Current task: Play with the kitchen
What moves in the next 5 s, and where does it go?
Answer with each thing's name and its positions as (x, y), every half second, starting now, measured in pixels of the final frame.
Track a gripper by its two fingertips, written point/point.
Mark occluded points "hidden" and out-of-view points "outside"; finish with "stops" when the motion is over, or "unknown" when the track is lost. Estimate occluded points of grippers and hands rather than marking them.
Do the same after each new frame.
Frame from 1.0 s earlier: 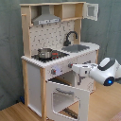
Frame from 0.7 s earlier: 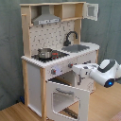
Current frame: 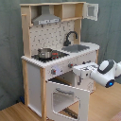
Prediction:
gripper: (74, 65)/(82, 63) (72, 64)/(80, 61) (71, 65)/(78, 62) (70, 66)/(77, 63) (68, 66)/(74, 63) (67, 67)/(73, 64) (70, 65)/(70, 65) stops

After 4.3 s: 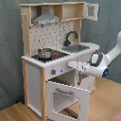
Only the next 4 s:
gripper: (70, 65)/(70, 65) (70, 65)/(70, 65) (70, 65)/(70, 65) (70, 65)/(70, 65) (70, 65)/(70, 65) (69, 63)/(70, 67) (68, 61)/(70, 69) (68, 61)/(70, 68) (69, 61)/(71, 67)

